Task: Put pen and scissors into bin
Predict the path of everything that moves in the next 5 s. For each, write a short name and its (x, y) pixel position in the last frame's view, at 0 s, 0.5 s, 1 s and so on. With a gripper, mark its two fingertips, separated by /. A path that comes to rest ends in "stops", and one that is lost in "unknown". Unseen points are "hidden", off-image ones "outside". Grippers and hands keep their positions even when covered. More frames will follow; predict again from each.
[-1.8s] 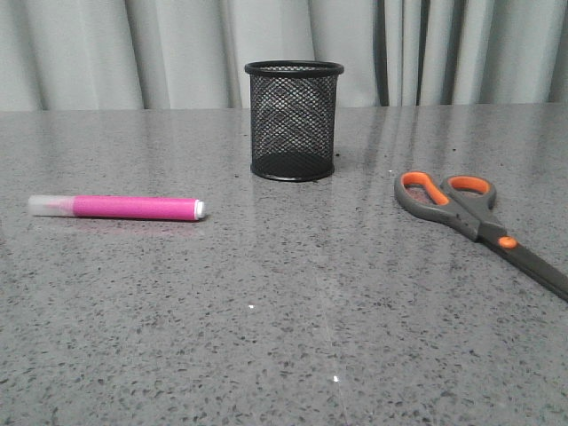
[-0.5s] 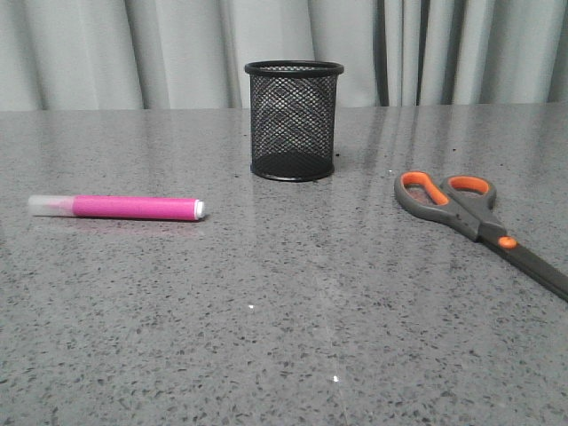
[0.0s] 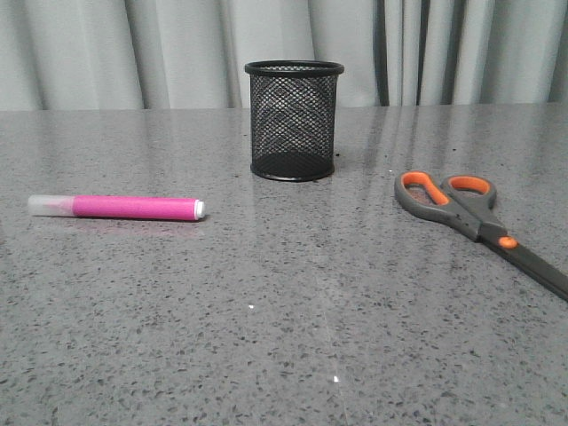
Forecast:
pink pen: (117, 208) (117, 208) (117, 208) (117, 208) (117, 208) (117, 208) (117, 208) (113, 211) (157, 151) (236, 47) (315, 21)
robot's left gripper: outside outside outside outside outside (57, 122)/(44, 144) (117, 184)/(101, 208) (120, 211)/(106, 232) (122, 175)/(119, 181) outside (334, 17)/(341, 17)

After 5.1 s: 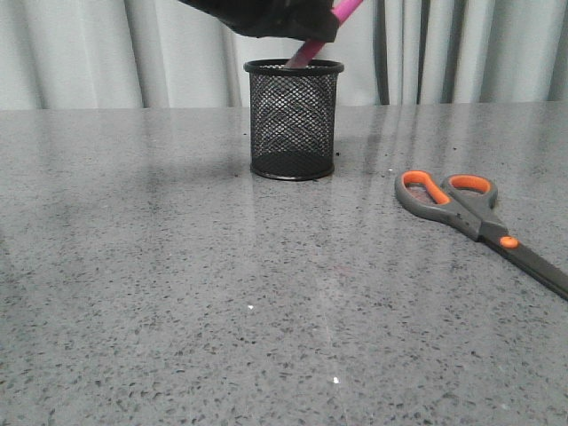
pink pen: (330, 27) (302, 96) (299, 100) stops
grey and orange scissors: (480, 224) (480, 224) (480, 224) (480, 224) (480, 224) (480, 224) (480, 224) (480, 224) (475, 223) (465, 193) (457, 59)
robot's left gripper: (333, 31)/(341, 30) (329, 32)/(356, 32) outside outside outside stops
robot's right gripper: outside outside outside outside outside (504, 94)/(562, 87) (450, 184)/(508, 173) (441, 217)/(499, 206) (437, 243)/(495, 232) (458, 237)/(486, 230) outside

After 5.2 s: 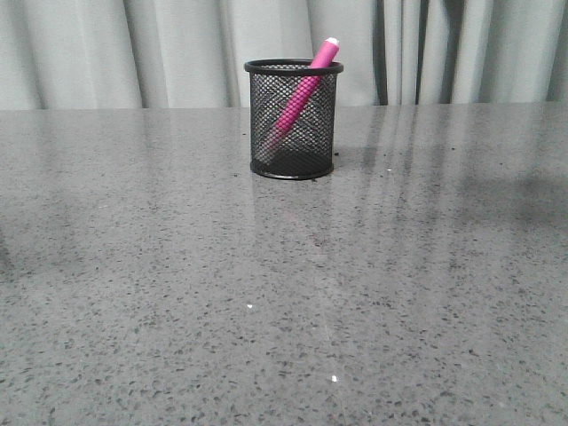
grey and orange scissors: (453, 5) (292, 9) (306, 18) (306, 43) (291, 57) (274, 68) (269, 70) stops
robot's right gripper: outside outside outside (292, 34)/(311, 36) (281, 30)/(305, 32) outside outside outside stops

